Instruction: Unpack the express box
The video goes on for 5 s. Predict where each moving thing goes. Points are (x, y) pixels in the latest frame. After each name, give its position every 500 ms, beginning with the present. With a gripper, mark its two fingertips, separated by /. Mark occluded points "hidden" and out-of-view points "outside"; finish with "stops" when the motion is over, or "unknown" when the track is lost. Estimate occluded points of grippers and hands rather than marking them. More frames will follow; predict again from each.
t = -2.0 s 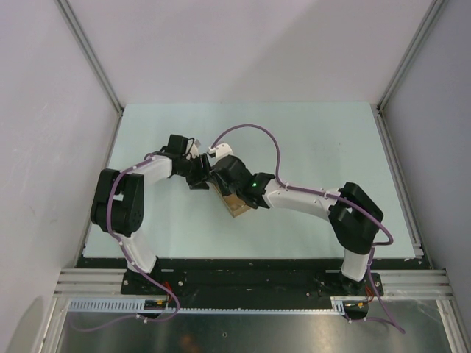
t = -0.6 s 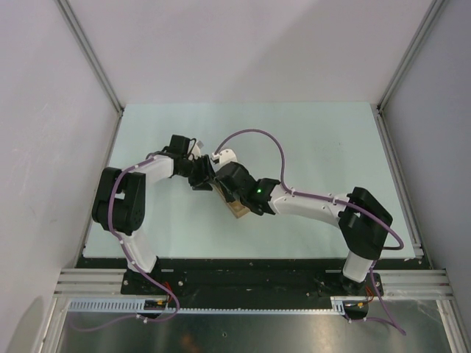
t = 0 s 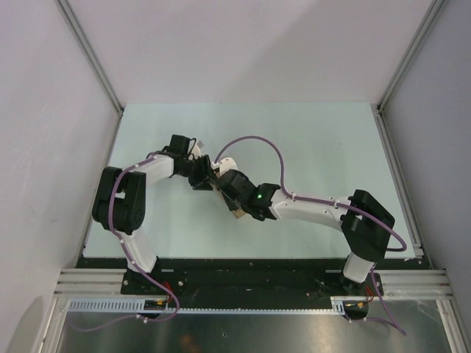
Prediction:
brown cardboard box: (233, 191) (235, 191) (235, 191) (235, 191) (234, 188) (234, 187) (237, 184) (243, 181) (247, 179) stops
robot's left gripper: (212, 189)/(220, 185) (215, 187)/(220, 184) (216, 187)/(220, 185) (215, 187)/(221, 184) (203, 182)/(217, 177) (211, 144)/(225, 140) (240, 155)/(251, 154) (228, 166)/(239, 165) (230, 185)/(240, 184) (230, 184)/(240, 183) (233, 176)/(239, 174)
robot's right gripper: (229, 197)/(231, 196) (235, 204)/(236, 203) (237, 205)/(238, 204) (237, 204)/(238, 203) (241, 180)/(243, 179) (229, 211)/(231, 209) (240, 202)/(241, 201) (261, 187)/(263, 186) (266, 173)/(268, 173) stops

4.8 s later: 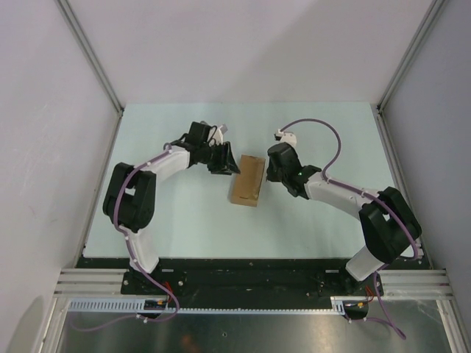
brown cardboard box: (248, 180) (248, 180) (239, 177) (230, 174) (232, 175) (241, 174) (246, 174) (246, 174) (246, 174) (251, 180) (258, 185)
yellow utility knife: hidden hidden hidden hidden (268, 177) (280, 175) (287, 173) (249, 194) hidden hidden hidden
robot's left gripper: (232, 173)/(239, 172) (234, 176)/(237, 175) (221, 178)/(223, 178) (218, 182)/(219, 181) (217, 195)/(219, 194) (235, 205)/(240, 203) (224, 185)/(231, 183) (219, 129)/(229, 125) (241, 146)/(245, 144) (239, 163)/(242, 162) (233, 175)/(237, 175)
robot's right gripper: (270, 171)/(272, 171) (270, 173)/(272, 173) (271, 174)/(273, 174) (270, 174)/(271, 174) (264, 174)/(266, 174) (279, 170)/(281, 170) (286, 167)/(288, 167) (242, 192)/(244, 190) (241, 189)/(243, 188) (256, 196)/(258, 195) (274, 194)/(276, 194)

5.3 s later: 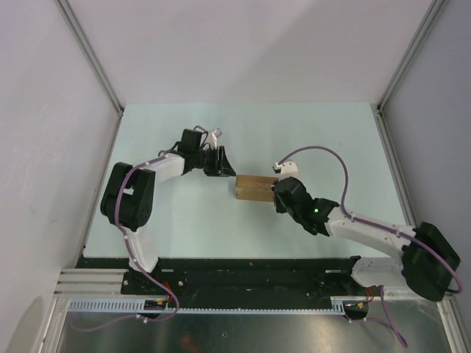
yellow utility knife: (280, 201) (294, 195) (308, 189) (308, 186) (303, 185) (302, 187) (301, 185) (301, 177) (300, 169) (296, 171) (295, 172)
robot's left gripper: (230, 175)/(236, 174) (217, 150)/(231, 149) (252, 143)/(267, 145) (272, 164)/(282, 167) (262, 174)/(278, 184) (262, 172)/(275, 190) (263, 174)/(273, 192) (261, 178)/(270, 192) stops
robot's right gripper: (276, 197)/(278, 196) (293, 188)/(295, 188) (308, 186)/(310, 186) (308, 181)/(309, 182) (303, 180)/(305, 181) (302, 183)/(304, 184) (302, 185)/(304, 185) (306, 177)/(308, 178) (300, 164)/(302, 165) (295, 166)/(297, 166) (294, 167)/(296, 167)

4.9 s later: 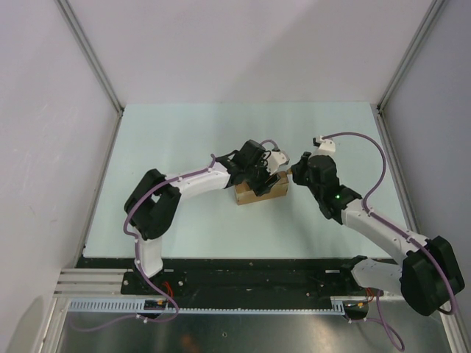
yellow utility knife: (295, 172) (295, 172) (295, 171) (294, 171) (294, 171) (294, 171) (294, 172) (295, 176) (298, 180) (297, 192) (294, 195)
robot's right gripper: (294, 167)/(296, 167) (294, 166)/(296, 167) (294, 165)/(296, 165) (294, 165)/(295, 166) (294, 165)/(296, 166) (293, 166)/(295, 166) (292, 167)/(294, 167) (294, 176)/(296, 175) (296, 178)/(297, 178) (296, 188)/(298, 188) (294, 190)/(296, 190)

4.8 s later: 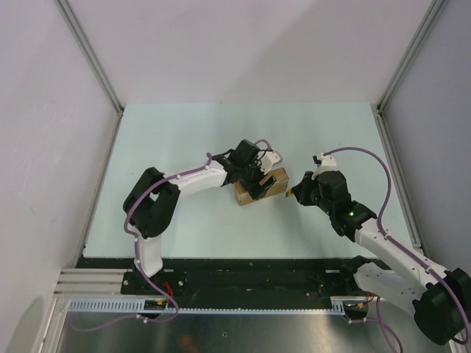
brown cardboard box: (261, 186) (261, 186) (261, 186) (255, 184) (248, 188) (248, 188) (248, 188) (248, 188) (251, 191) (255, 189) (257, 188)
yellow utility knife: (295, 193) (291, 199) (290, 186) (278, 172) (261, 168) (256, 181) (251, 198) hidden hidden (271, 191) (279, 190)
robot's left gripper: (253, 179)/(264, 195) (247, 151)/(262, 163) (228, 174)/(240, 177) (232, 194)/(241, 196) (226, 189)/(239, 195) (219, 149)/(236, 155) (234, 147)/(251, 152) (239, 155)/(252, 157) (234, 168)/(244, 168) (222, 177)/(233, 178) (238, 161)/(253, 173)
robot's right gripper: (294, 189)/(296, 189) (290, 197)/(292, 197) (288, 183)/(290, 184) (276, 169)/(277, 169) (259, 166)/(261, 166) (271, 158)/(273, 158) (246, 197)/(248, 196) (247, 201)/(249, 200) (258, 194)/(259, 193) (266, 188)/(268, 188) (275, 185)/(277, 185)

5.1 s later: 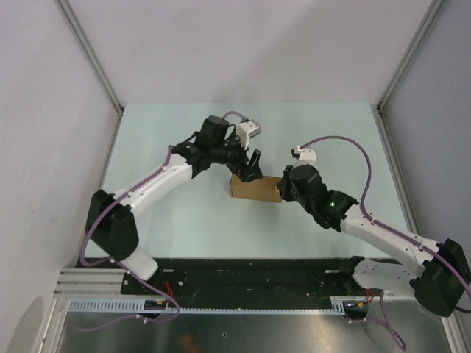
yellow utility knife: (282, 189) (294, 193) (299, 192) (299, 183) (295, 172) stops
robot's left gripper: (248, 160)/(262, 175) (260, 175)/(271, 192) (259, 177)/(269, 194) (257, 179)/(266, 193) (258, 179)/(266, 192) stops
robot's right gripper: (280, 184)/(282, 184) (294, 188)/(296, 188) (299, 189)/(301, 189) (299, 178)/(301, 179) (296, 167)/(297, 167) (292, 166)/(294, 166) stops

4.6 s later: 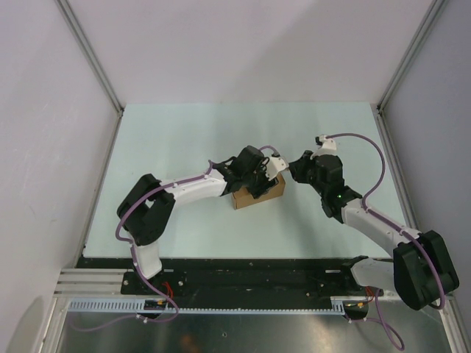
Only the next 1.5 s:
yellow utility knife: (292, 168) (294, 173) (296, 177) (298, 181)
robot's right gripper: (290, 164)/(292, 164) (289, 167)/(291, 167) (293, 173)/(294, 173) (297, 178)/(299, 178)

